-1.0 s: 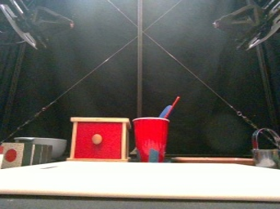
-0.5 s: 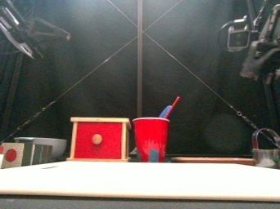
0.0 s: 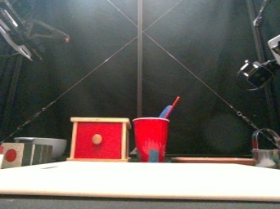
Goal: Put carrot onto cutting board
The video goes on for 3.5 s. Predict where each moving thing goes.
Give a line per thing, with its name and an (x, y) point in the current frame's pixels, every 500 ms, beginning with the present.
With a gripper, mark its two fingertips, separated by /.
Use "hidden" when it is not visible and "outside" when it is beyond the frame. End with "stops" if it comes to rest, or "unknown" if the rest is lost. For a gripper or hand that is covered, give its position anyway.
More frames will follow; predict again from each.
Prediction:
orange toy carrot with green top: hidden hidden hidden hidden (222, 131) (170, 152) (171, 155) (171, 156)
left gripper: (68, 38)/(67, 41) (68, 38)/(67, 41) (68, 38)/(67, 41) (68, 38)/(67, 41) (69, 38)/(68, 41) (70, 39)/(69, 42) (71, 42)/(70, 45) (71, 44)/(70, 47)
right gripper: outside outside outside outside (196, 121)/(225, 122) (150, 145)/(181, 152) (150, 154)/(186, 163) (142, 124)/(173, 136)

